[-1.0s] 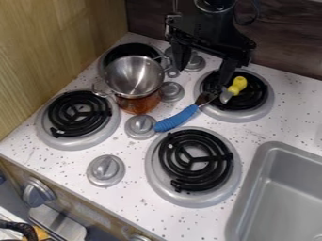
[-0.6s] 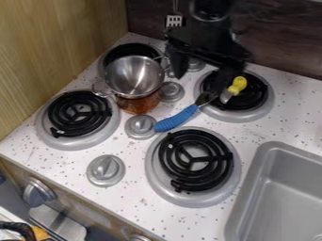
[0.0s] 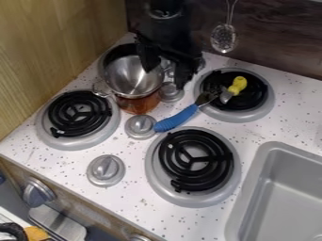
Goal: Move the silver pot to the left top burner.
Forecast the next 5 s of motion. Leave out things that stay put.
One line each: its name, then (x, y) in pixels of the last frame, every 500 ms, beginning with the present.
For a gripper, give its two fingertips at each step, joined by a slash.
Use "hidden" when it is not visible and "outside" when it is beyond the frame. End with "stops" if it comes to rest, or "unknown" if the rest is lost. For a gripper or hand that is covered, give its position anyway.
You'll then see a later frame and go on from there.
silver pot: (134, 77) (134, 77) (134, 77) (134, 77) (133, 75) (131, 72) (125, 72) (128, 73) (131, 75) (131, 68) (133, 54)
black robot gripper: (148, 72)/(179, 90) (137, 80)/(162, 100) (131, 81)/(154, 102) (126, 80)/(149, 100) (125, 80)/(147, 102) (130, 86)/(144, 98) (137, 88)/(143, 93) (139, 83)/(144, 88) (140, 79)/(145, 84) (142, 69)/(147, 74) (143, 57)/(149, 62)

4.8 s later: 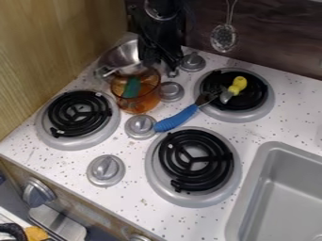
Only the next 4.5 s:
silver pot: (130, 60) (137, 46) (138, 41) (135, 46) (134, 50) stops
black robot gripper: (142, 61)/(148, 66) (144, 50)/(150, 56) (143, 46)/(148, 52) (140, 54)/(145, 58) (140, 57)/(146, 62) (138, 57)/(146, 65) (124, 51)/(139, 71) (123, 47)/(145, 67) (122, 52)/(152, 68) (125, 65)/(159, 76)

